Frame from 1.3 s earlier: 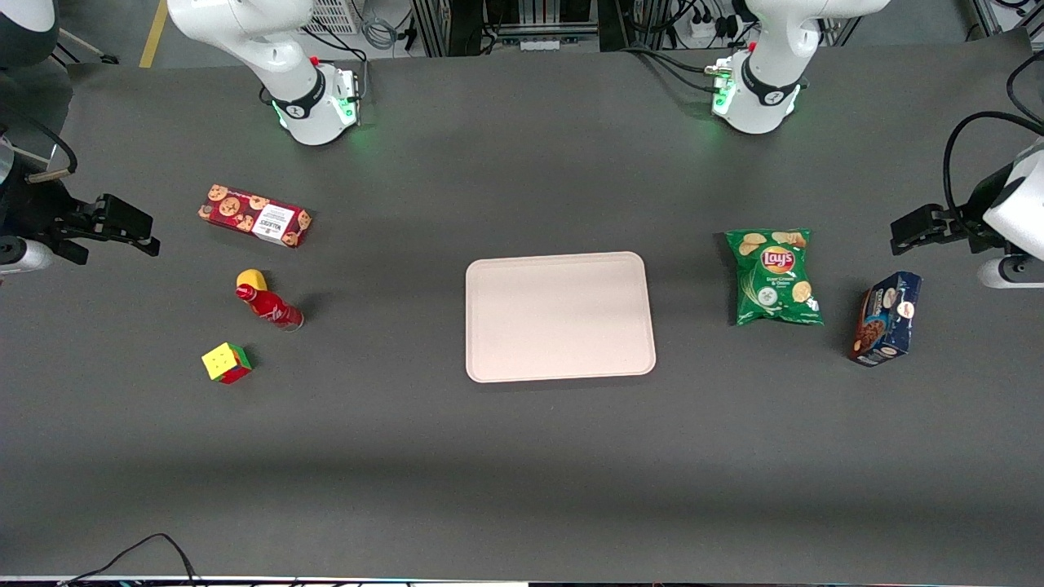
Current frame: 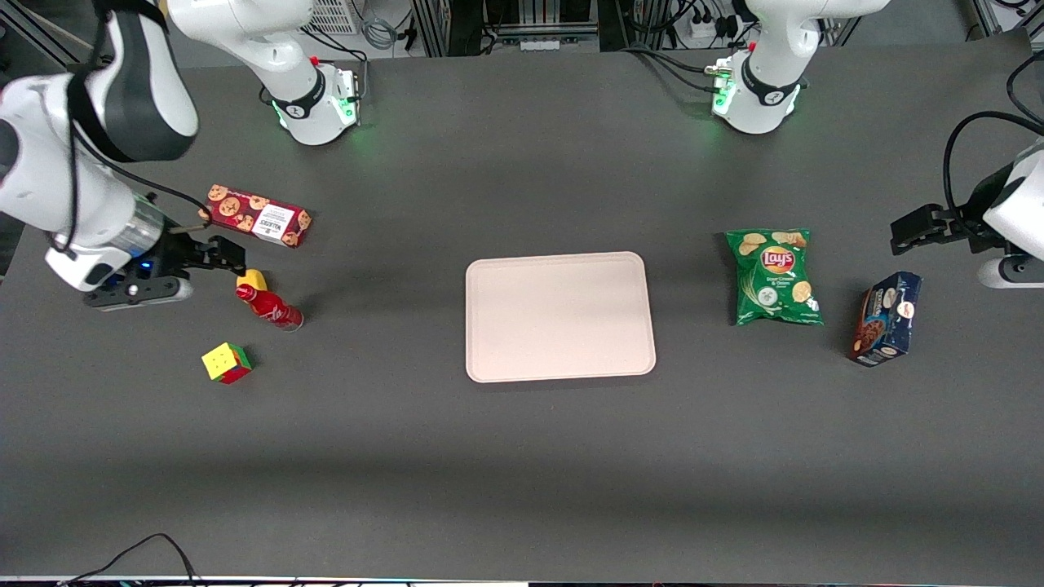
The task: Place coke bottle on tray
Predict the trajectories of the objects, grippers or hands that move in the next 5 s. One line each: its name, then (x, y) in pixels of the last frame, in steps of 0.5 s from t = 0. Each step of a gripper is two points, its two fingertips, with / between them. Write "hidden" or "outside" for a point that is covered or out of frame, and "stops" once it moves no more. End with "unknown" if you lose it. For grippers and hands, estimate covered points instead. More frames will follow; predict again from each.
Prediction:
red coke bottle: (272, 308) (272, 308) (272, 308) (272, 308) (270, 308) (254, 301) (265, 280) (392, 273) (471, 295) (481, 304) (487, 312)
gripper: (188, 280)/(241, 272) (225, 292)/(272, 282) (230, 303)/(274, 291) (235, 300)/(274, 290) (248, 298)/(264, 294) (224, 289)/(242, 284) (226, 257)/(248, 252) (362, 249)/(384, 247) (457, 276)/(477, 276) (484, 306)/(501, 307) (483, 309)/(500, 310)

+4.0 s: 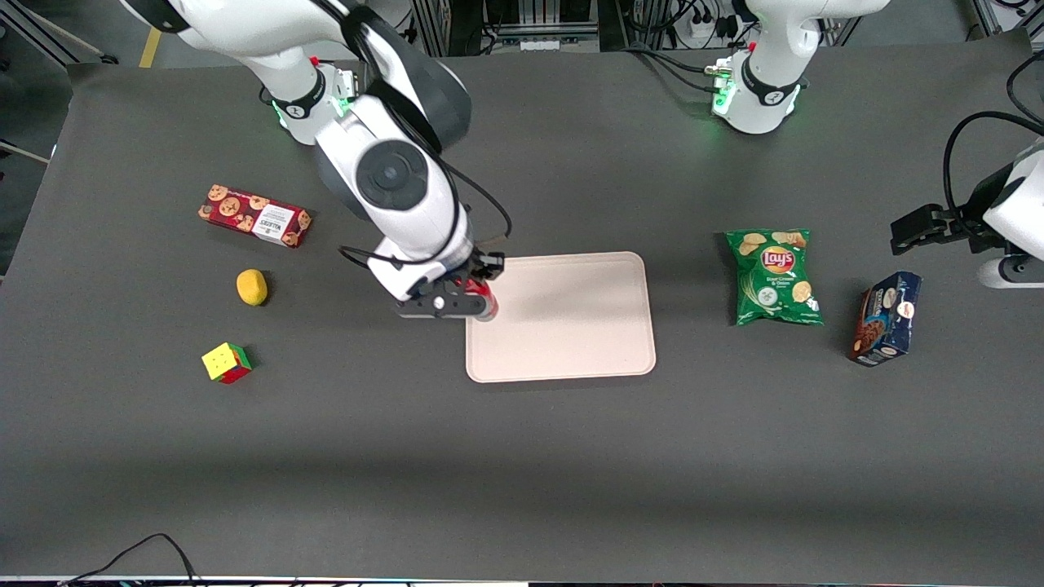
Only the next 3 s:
red coke bottle: (476, 297) (482, 305) (487, 313) (493, 321) stops
gripper: (460, 279)/(480, 279) (484, 307)/(501, 308) (482, 310)/(500, 311) (465, 311)/(513, 316) (353, 296)/(410, 300) (160, 258)/(223, 252) (121, 254)/(183, 247)

